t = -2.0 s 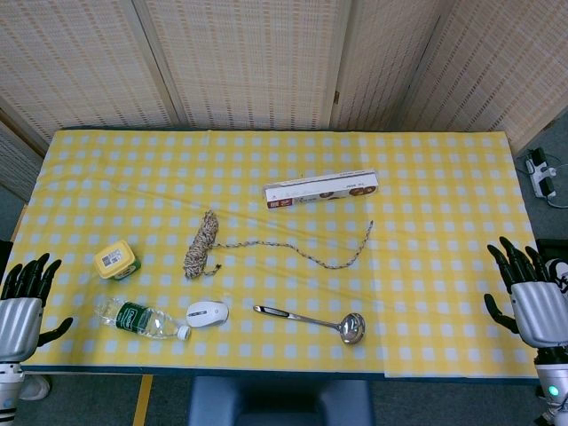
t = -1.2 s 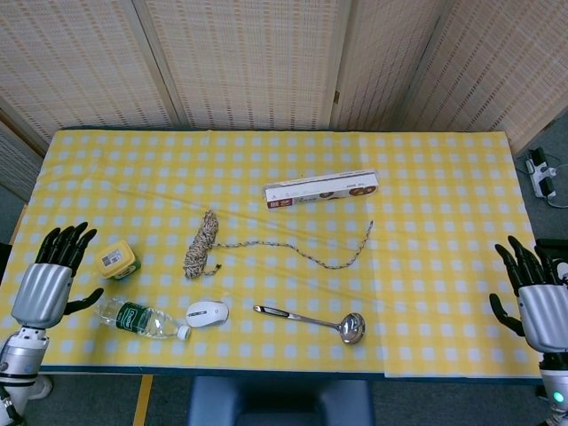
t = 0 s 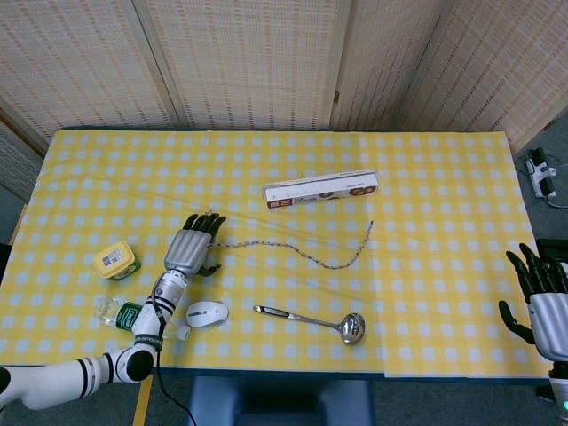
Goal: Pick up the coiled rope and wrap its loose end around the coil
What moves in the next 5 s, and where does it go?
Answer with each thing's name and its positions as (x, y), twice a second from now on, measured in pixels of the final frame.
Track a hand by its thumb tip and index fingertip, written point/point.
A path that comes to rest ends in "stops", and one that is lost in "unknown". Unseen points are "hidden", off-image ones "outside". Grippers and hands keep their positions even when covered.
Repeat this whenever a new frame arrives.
coiled speckled rope: (212, 246) (213, 243) (213, 241) (211, 241) (211, 238) (216, 240) (225, 256) (225, 264) stops
left robot hand: (217, 267)/(225, 217) (191, 262)/(197, 211) (194, 257)/(198, 226) (192, 254)/(194, 229) (189, 251)/(191, 229) (196, 250)/(198, 230) (207, 268)/(209, 248) (207, 275)/(209, 256) stops
right robot hand: (501, 301)/(507, 252) (503, 300)/(510, 251) (502, 302)/(509, 253) (502, 301)/(509, 252) (501, 300)/(508, 251) (473, 292)/(470, 243) (392, 269)/(380, 248) (367, 263)/(359, 250) (352, 262)/(346, 253) (348, 261)/(343, 254) (346, 260)/(343, 256)

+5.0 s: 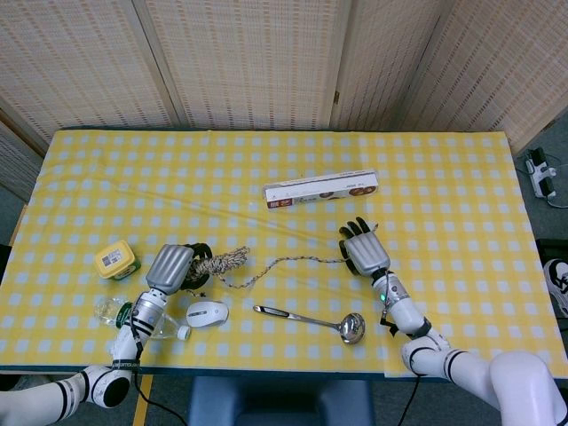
coiled speckled rope: (226, 264) (231, 265) (251, 271) (266, 277) (255, 263) (238, 232) (233, 228) (250, 256) (259, 280) (257, 279) (249, 267)
left robot hand: (209, 275)/(211, 256) (214, 275)/(217, 256) (237, 281)/(241, 261) (256, 286)/(261, 266) (249, 275)/(251, 254) (229, 249)/(227, 228) (225, 247)/(225, 222) (239, 272)/(242, 248) (249, 291)/(254, 270) (247, 289)/(252, 268) (239, 277)/(241, 258)
right robot hand: (346, 260)/(343, 256) (342, 258)/(340, 253) (323, 250)/(320, 245) (293, 252)/(290, 247) (288, 277)/(285, 271) (302, 299)/(299, 294) (303, 288)/(301, 283) (296, 257)/(295, 251) (287, 251)/(285, 245) (276, 267)/(275, 261) (272, 297)/(269, 291)

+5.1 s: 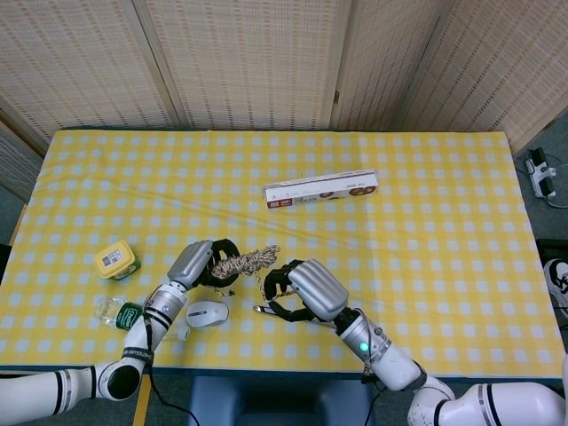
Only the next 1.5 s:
coiled speckled rope: (248, 264) (235, 249) (225, 243) (220, 243)
left robot hand: (237, 275)/(239, 256) (228, 262)/(229, 241) (218, 258)/(219, 236) (213, 258)/(214, 236)
right robot hand: (271, 303)/(268, 297) (273, 301)/(265, 286) (303, 299)/(286, 263) (347, 293)/(333, 247)

